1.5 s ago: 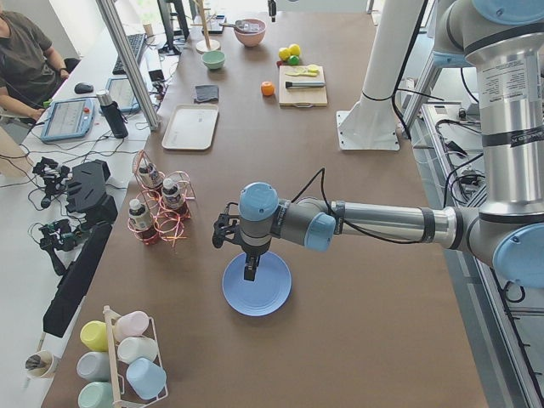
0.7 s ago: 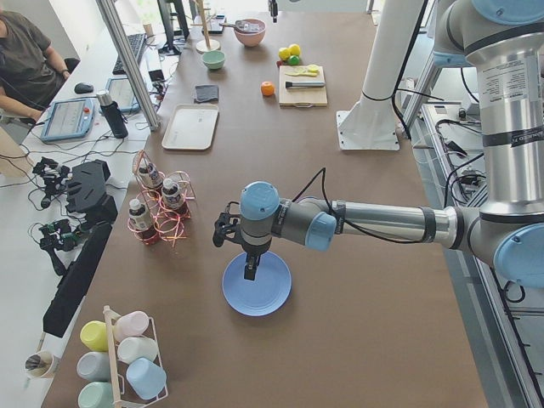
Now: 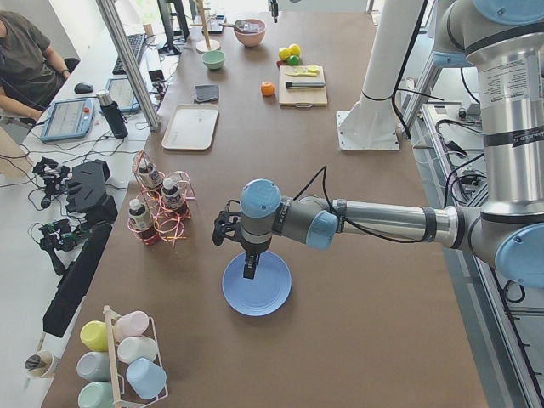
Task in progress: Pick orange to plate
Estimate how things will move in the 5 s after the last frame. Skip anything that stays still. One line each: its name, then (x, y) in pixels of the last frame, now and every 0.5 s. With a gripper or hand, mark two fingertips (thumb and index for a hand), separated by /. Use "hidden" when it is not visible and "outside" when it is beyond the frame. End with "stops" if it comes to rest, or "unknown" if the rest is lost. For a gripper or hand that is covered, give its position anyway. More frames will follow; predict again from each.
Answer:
robot's left gripper: (250, 273)/(257, 246) (247, 271)/(254, 244) (246, 272)/(252, 244) (247, 274)/(254, 246) (248, 275)/(254, 247) (249, 275)/(255, 247) (249, 277)/(255, 248) (249, 291)/(255, 263) (248, 319)/(255, 289) (246, 328)/(252, 299) (245, 329)/(251, 300)

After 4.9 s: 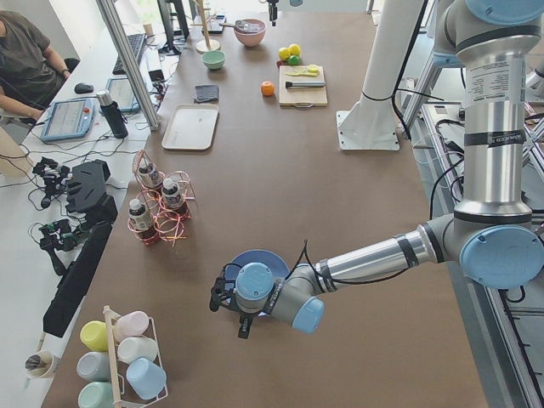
blue plate: (257, 283) (257, 283) (257, 283) (254, 255) (250, 220) (246, 186) (258, 164) (270, 143) (280, 127) (283, 127) (286, 126)
robot's left gripper: (244, 329)/(250, 300) (246, 327)/(253, 300) (249, 324)/(253, 305) (250, 315)/(251, 314) (243, 279)/(243, 278) (251, 209)/(251, 208) (264, 163)/(264, 162) (281, 148)/(280, 148) (289, 145)/(289, 144) (295, 144)/(294, 143) (297, 147)/(292, 133)
robot's right gripper: (274, 28)/(271, 23) (274, 28)/(271, 23) (274, 28)/(271, 23) (274, 28)/(271, 23) (268, 28)/(265, 24) (260, 45)/(259, 40) (265, 71)/(265, 65) (271, 87)/(270, 80) (271, 90)/(271, 80) (271, 92)/(270, 82) (270, 92)/(269, 85)

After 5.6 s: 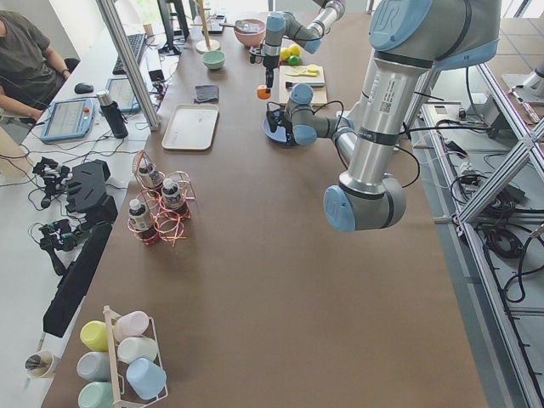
orange: (264, 92) (280, 106) (291, 117) (291, 119) (292, 122) stops
reacher tool with green handle: hidden hidden hidden hidden hidden hidden hidden hidden (50, 47) (36, 28) (42, 24)
hand on the left: (43, 112)/(41, 120) (43, 112)/(41, 120) (43, 112)/(41, 120) (43, 113)/(40, 121) (42, 114)/(39, 121) (42, 114)/(38, 122) (41, 112)/(39, 119) (39, 101)/(42, 110) (35, 87)/(41, 95) (27, 67)/(34, 72) (29, 65)/(37, 70)
hand on the right: (64, 77)/(68, 77) (64, 77)/(68, 77) (64, 77)/(68, 77) (63, 77)/(68, 78) (63, 77)/(67, 78) (63, 77)/(67, 78) (62, 74)/(66, 75) (56, 62)/(60, 64) (49, 44)/(50, 43) (41, 19)/(36, 10) (42, 9)/(46, 4)
robot's left gripper: (287, 145)/(282, 128) (267, 159)/(264, 141) (257, 167)/(255, 149) (257, 169)/(255, 150) (256, 168)/(254, 149) (252, 169)/(251, 150) (245, 192)/(247, 172) (248, 246)/(254, 222) (265, 286)/(270, 259) (263, 287)/(268, 259) (261, 285)/(267, 257)
robot's right gripper: (267, 93)/(267, 87) (285, 110)/(285, 104) (298, 120)/(297, 113) (297, 123)/(295, 116) (296, 125)/(295, 117) (290, 116)/(288, 105) (269, 78)/(267, 69) (266, 40)/(261, 33) (272, 22)/(267, 15) stops

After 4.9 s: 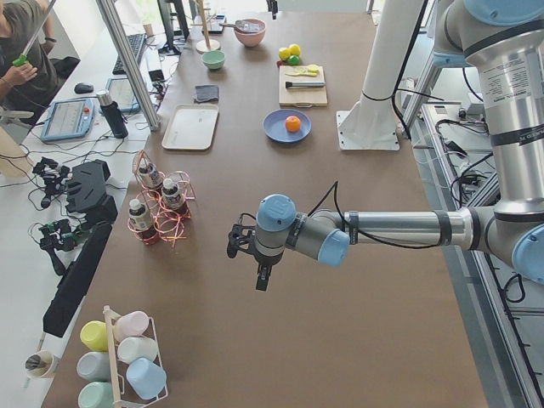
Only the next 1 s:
reacher tool with green handle: (41, 24) (54, 29) (67, 33)
hand on the left: (28, 65)/(37, 70) (34, 66)/(42, 71) (40, 68)/(48, 72)

